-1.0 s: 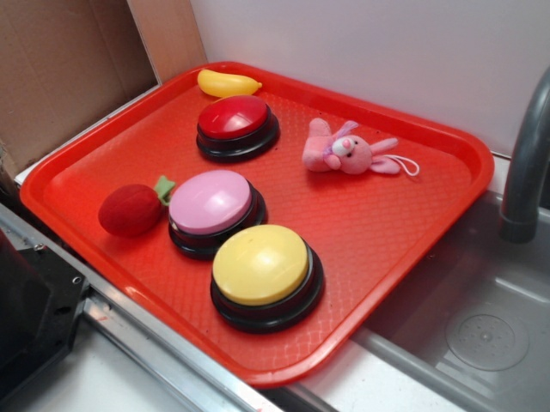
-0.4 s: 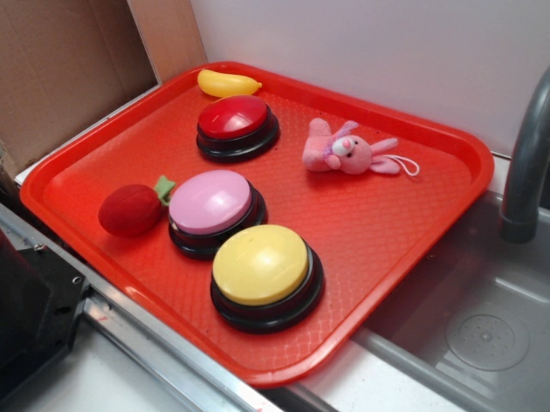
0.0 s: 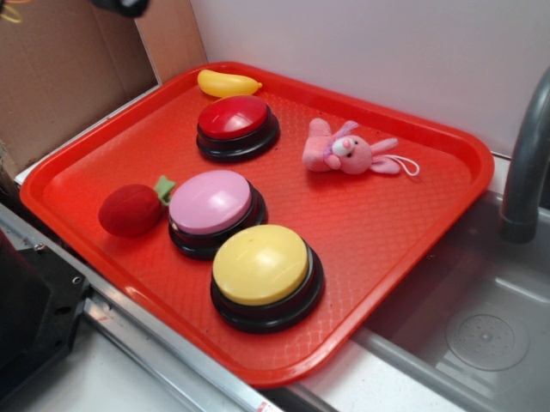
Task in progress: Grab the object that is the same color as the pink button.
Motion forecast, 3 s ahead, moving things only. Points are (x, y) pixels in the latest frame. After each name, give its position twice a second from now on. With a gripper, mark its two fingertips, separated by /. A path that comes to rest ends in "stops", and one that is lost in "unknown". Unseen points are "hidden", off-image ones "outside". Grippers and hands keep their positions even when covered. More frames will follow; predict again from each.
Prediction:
pink plush bunny: (345, 150) (345, 150) (345, 150) (348, 149) (350, 141) (348, 138) (339, 136)
robot's right gripper: outside/(143, 13) (216, 40)/(265, 69) (282, 89)/(327, 122) (312, 126)/(353, 160) (320, 145)/(360, 178) (323, 150)/(349, 171) (301, 135)/(322, 150)

